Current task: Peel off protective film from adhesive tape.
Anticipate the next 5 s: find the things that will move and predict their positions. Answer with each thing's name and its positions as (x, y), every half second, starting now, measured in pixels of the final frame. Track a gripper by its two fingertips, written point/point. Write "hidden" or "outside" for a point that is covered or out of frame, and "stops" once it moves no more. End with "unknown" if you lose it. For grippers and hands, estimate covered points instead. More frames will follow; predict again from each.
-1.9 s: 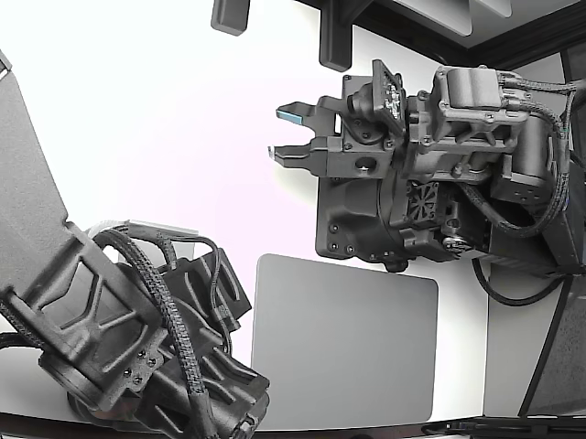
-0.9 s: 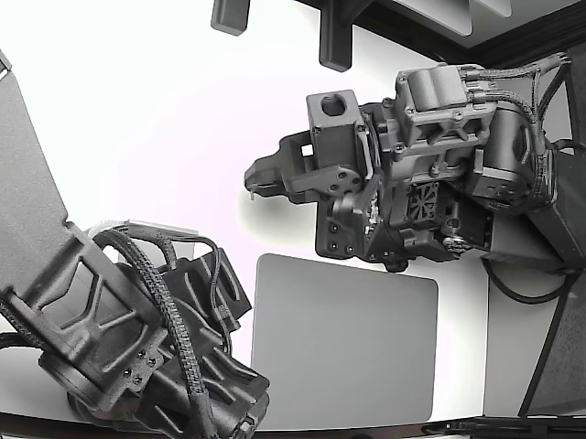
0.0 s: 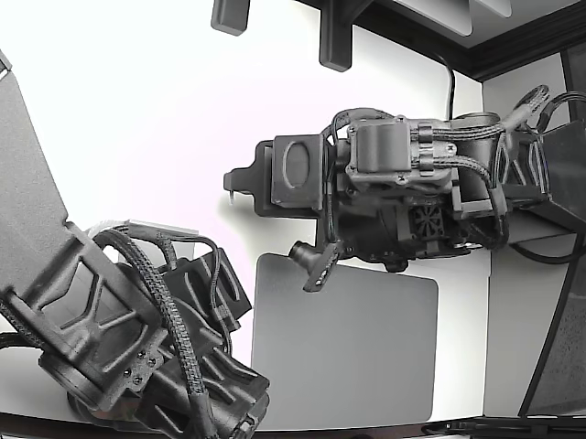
right gripper: (225, 181)/(227, 185) (216, 191)/(218, 194) (210, 199)/(212, 201) (206, 205)/(208, 208) (205, 210)/(207, 213) (204, 216)/(206, 218) stops

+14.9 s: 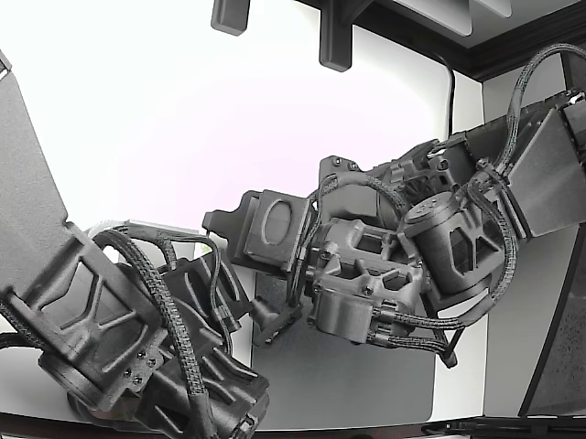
right gripper: (204, 220)/(206, 223) (204, 220)/(206, 223) (204, 220)/(206, 223) (204, 220)/(206, 223) (204, 224)/(205, 227) (204, 226)/(206, 229) (205, 227)/(207, 230) (206, 229)/(208, 231) stops

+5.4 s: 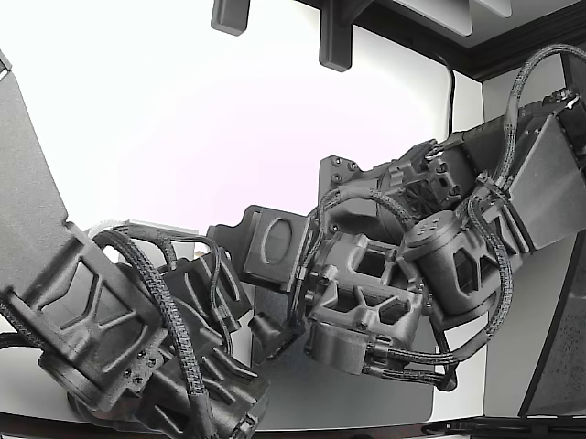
right gripper: (207, 233)/(209, 236) (207, 235)/(209, 238) (206, 238)/(208, 241) (204, 238)/(206, 241) (203, 238)/(205, 241) (208, 241)/(210, 243) (211, 240)/(212, 242) (214, 237)/(216, 240) (222, 224)/(223, 228) (251, 180)/(252, 197) (291, 120)/(286, 154)

